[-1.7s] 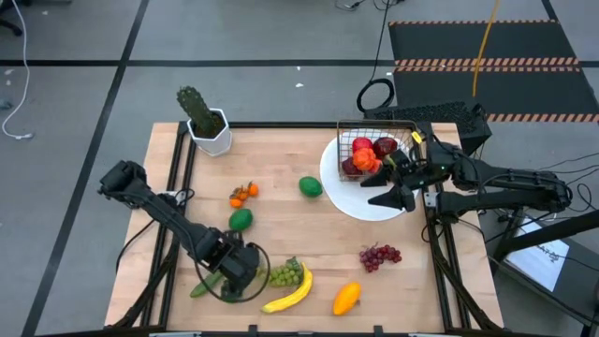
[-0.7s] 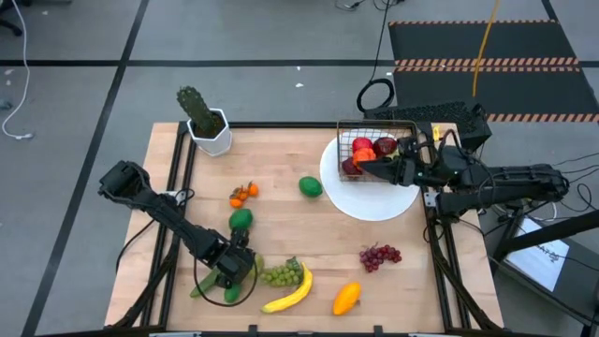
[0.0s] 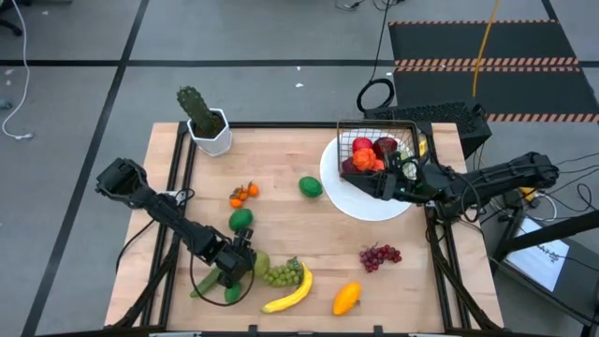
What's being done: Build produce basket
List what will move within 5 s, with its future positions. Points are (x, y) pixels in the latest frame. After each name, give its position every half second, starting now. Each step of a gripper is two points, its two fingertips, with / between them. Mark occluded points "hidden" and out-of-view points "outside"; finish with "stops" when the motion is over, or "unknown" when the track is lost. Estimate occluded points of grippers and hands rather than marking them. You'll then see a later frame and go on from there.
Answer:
green pear: (259, 263) (273, 222) (287, 180) (286, 122) (297, 107) (310, 120) (323, 136) (330, 135) (338, 134) (342, 135) (347, 135)
robot's left gripper: (251, 254)/(247, 266) (263, 236)/(260, 249) (287, 187)/(289, 201) (295, 122)/(301, 129) (314, 118)/(318, 120) (323, 114)/(330, 125) (321, 137)/(326, 152) (316, 164)/(321, 174) (336, 144)/(342, 152) (357, 138)/(366, 142) (347, 144)/(357, 147)
robot's right gripper: (347, 176)/(341, 174) (374, 157)/(364, 152) (393, 156)/(385, 146) (405, 152)/(405, 133) (403, 153)/(405, 134) (405, 135)/(408, 131) (382, 139)/(382, 142) (364, 153)/(366, 152) (380, 171)/(379, 160) (397, 166)/(395, 154) (396, 166)/(396, 153)

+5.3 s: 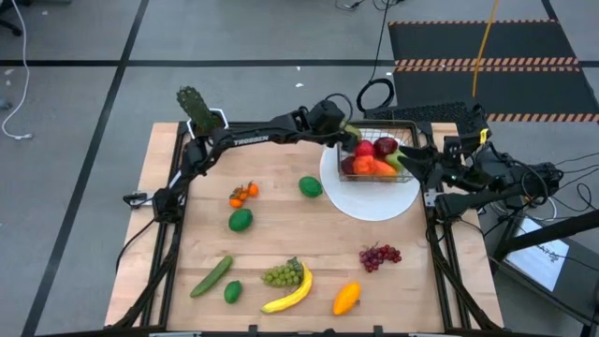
robot's left gripper: (345, 138)/(359, 143) (331, 123)/(341, 132) (286, 151)/(290, 159) (275, 195)/(277, 200) (270, 216)/(273, 221) (271, 217)/(275, 221) (285, 223)/(290, 226) (296, 228)/(299, 232) (289, 239)/(291, 245) (284, 243)/(287, 249) (283, 245)/(285, 251)
robot's right gripper: (397, 157)/(398, 148) (385, 152)/(387, 148) (354, 164)/(361, 161) (341, 175)/(347, 172) (333, 201)/(337, 192) (351, 238)/(346, 220) (370, 259)/(358, 238) (363, 279)/(349, 255) (361, 310)/(347, 285) (354, 309)/(341, 285) (352, 307)/(344, 289)

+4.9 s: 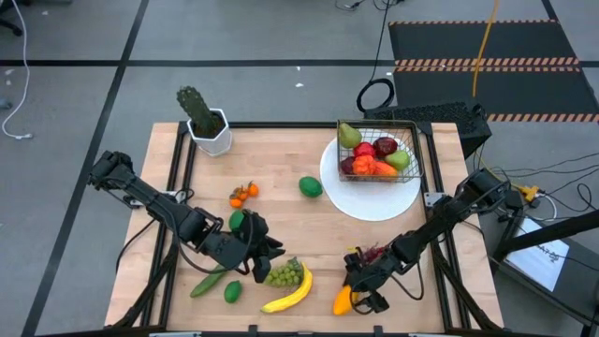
yellow-orange mango: (346, 298) (346, 302) (346, 302) (345, 301) (345, 301) (345, 301) (344, 299) (338, 281) (346, 237) (374, 165) (390, 145)
robot's left gripper: (283, 245)/(285, 251) (285, 239)/(288, 245) (290, 221)/(293, 227) (291, 212)/(295, 216) (286, 221)/(289, 226) (285, 223)/(289, 228) (285, 226)/(288, 232) (284, 230)/(287, 236) (285, 224)/(288, 230) (287, 215)/(290, 220) (288, 203)/(292, 208)
robot's right gripper: (353, 307)/(343, 288) (343, 295)/(338, 283) (347, 241)/(345, 235) (367, 241)/(365, 236) (376, 285)/(362, 268) (363, 310)/(350, 288) (352, 310)/(341, 287) (345, 304)/(341, 291) (336, 248)/(336, 237) (369, 167)/(366, 160) (391, 150)/(392, 136)

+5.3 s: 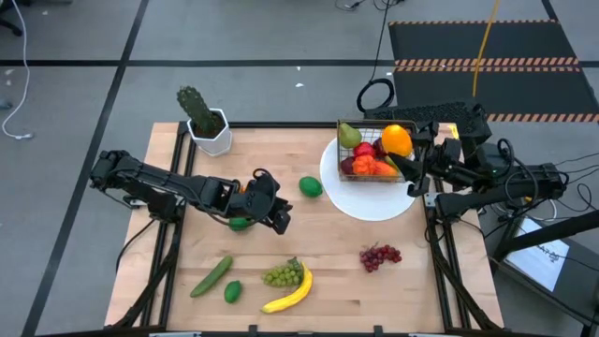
yellow-orange mango: (397, 141) (397, 140) (400, 134) (404, 125) (400, 124) (389, 129) (378, 135) (390, 120) (380, 119) (376, 122) (379, 135)
robot's left gripper: (288, 202)/(292, 206) (288, 202)/(292, 207) (288, 203)/(292, 207) (288, 204)/(292, 208) (288, 204)/(292, 209) (288, 214)/(291, 219) (284, 217)/(287, 222) (271, 219)/(273, 225) (272, 212)/(275, 217) (274, 198)/(278, 202) (274, 192)/(278, 196)
robot's right gripper: (389, 151)/(393, 135) (390, 151)/(393, 135) (394, 146)/(394, 133) (399, 132)/(394, 129) (402, 126)/(394, 128) (390, 130)/(384, 133) (375, 138)/(372, 141) (386, 121)/(385, 126) (375, 118)/(377, 121) (370, 124)/(375, 126) (370, 137)/(378, 137)

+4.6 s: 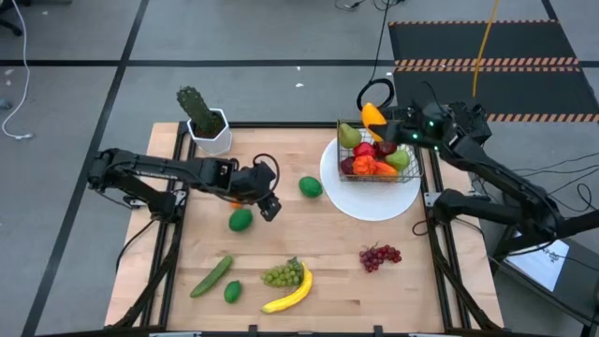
yellow-orange mango: (375, 123) (380, 138) (400, 141) stops
robot's left gripper: (274, 195)/(278, 199) (274, 192)/(278, 196) (274, 189)/(278, 193) (274, 193)/(278, 197) (259, 209)/(264, 212) (257, 225)/(261, 228) (246, 244)/(254, 252) (233, 262)/(243, 269) (220, 267)/(235, 278) (202, 266)/(214, 281) (204, 273)/(214, 288)
robot's right gripper: (369, 126)/(374, 127) (374, 141)/(382, 141) (395, 147)/(406, 147) (399, 145)/(415, 144) (395, 128)/(413, 130) (390, 129)/(403, 132) (369, 149)/(378, 150) (342, 172)/(350, 170) (332, 190)/(340, 187) (333, 199)/(341, 194) (334, 204)/(342, 198)

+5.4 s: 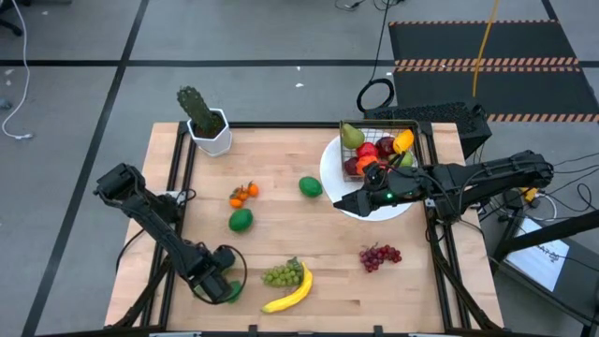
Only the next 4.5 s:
green cucumber: (214, 278) (221, 265) (228, 251) (238, 235) (260, 208) (283, 180) (294, 169) (296, 168) (299, 167) (306, 154)
robot's left gripper: (210, 268)/(219, 283) (214, 268)/(219, 278) (220, 264)/(225, 272) (237, 225)/(242, 230) (267, 177)/(269, 182) (290, 165)/(291, 170) (293, 163)/(295, 169) (293, 165)/(294, 171) (301, 162)/(302, 168) (299, 159)/(303, 171)
robot's right gripper: (334, 204)/(342, 198) (334, 204)/(342, 198) (333, 210)/(339, 204) (329, 200)/(333, 190) (325, 176)/(326, 166) (302, 195)/(302, 179) (296, 190)/(302, 175) (297, 187)/(303, 172) (297, 180)/(302, 169) (302, 171)/(303, 165)

